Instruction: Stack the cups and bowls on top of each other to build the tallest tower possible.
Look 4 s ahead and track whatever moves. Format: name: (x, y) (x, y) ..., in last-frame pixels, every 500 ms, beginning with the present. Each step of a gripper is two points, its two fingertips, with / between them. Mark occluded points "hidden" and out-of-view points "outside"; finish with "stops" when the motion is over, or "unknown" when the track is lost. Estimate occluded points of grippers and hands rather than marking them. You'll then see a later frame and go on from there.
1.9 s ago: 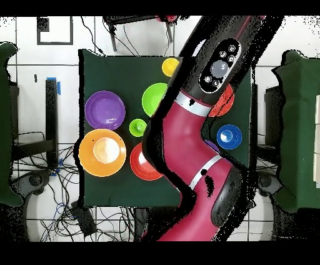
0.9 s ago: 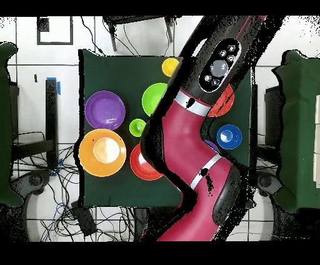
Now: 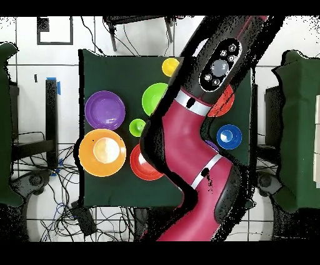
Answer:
gripper: outside outside (190, 2)/(190, 2) (190, 2)/(190, 2) (190, 2)/(190, 2) (190, 2)/(190, 2) (188, 3)/(188, 3) (184, 1)/(184, 1) (184, 1)/(184, 1)

